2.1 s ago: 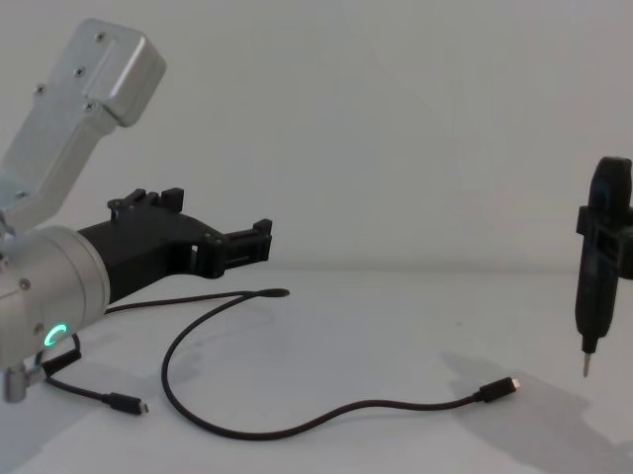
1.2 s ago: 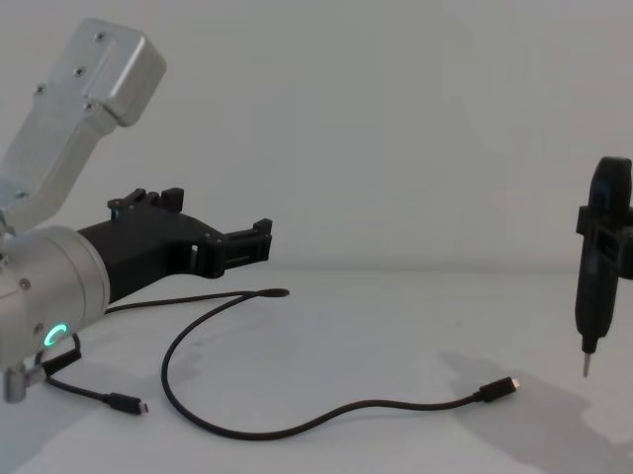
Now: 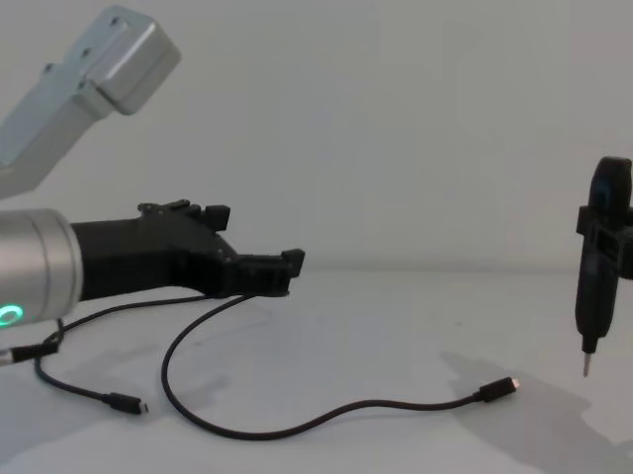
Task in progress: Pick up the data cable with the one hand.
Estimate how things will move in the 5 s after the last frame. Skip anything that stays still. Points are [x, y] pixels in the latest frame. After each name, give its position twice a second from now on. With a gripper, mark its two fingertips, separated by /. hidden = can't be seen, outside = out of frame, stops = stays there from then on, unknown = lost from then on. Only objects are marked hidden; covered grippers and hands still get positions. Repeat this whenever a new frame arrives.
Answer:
left gripper: [222, 217]/[296, 261] [208, 239]/[264, 292] [226, 247]/[272, 304] [259, 284]/[304, 348] [285, 316]/[331, 380] [303, 334]/[352, 398] [315, 346]/[367, 408] [324, 357]/[378, 417] [331, 364]/[381, 419] [338, 370]/[381, 414] [341, 373]/[378, 411]

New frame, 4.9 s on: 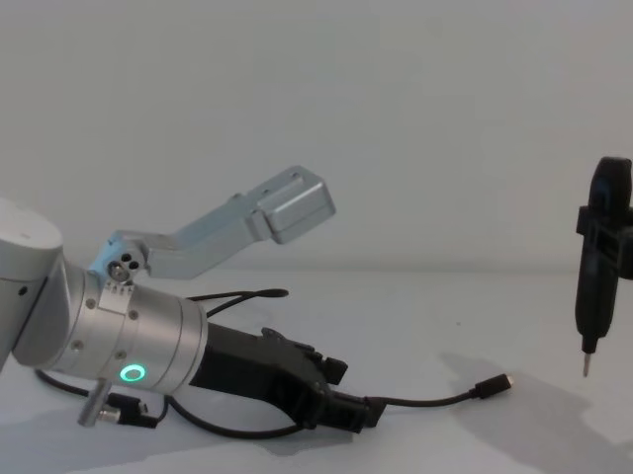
black data cable: [241, 365] [240, 364] [239, 363] [234, 360] [231, 359] [234, 348] [242, 326] [248, 306] [250, 300] stops
black electric screwdriver: [601, 257] [601, 257] [601, 257] [601, 257] [601, 257] [608, 238] [616, 202] [617, 174] [611, 147] [605, 146] [604, 156]
left gripper: [340, 372]/[379, 412] [342, 375]/[376, 409] [344, 377]/[373, 406] [349, 384]/[360, 398] [351, 384]/[357, 394] [358, 363]/[364, 372] [368, 328]/[371, 337] [374, 295]/[375, 304] [373, 286]/[374, 294] stops
right gripper: [585, 221]/[612, 217] [585, 221]/[612, 217] [585, 221]/[612, 217] [585, 221]/[612, 217] [585, 221]/[612, 217] [593, 200]/[620, 198] [610, 164]/[631, 166] outside outside outside outside

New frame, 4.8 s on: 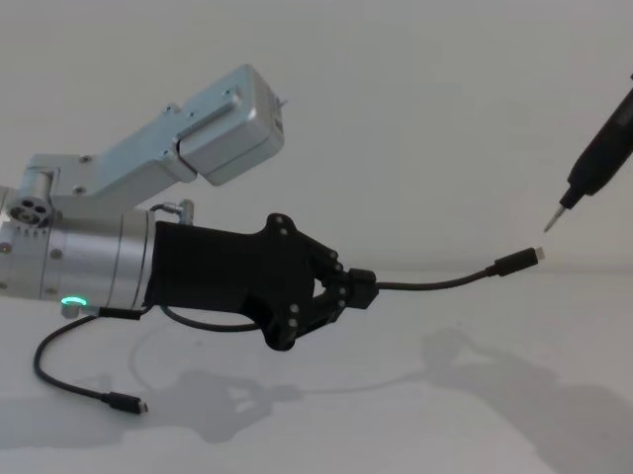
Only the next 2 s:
black electric screwdriver: [604, 152] [603, 163] [602, 170] stops

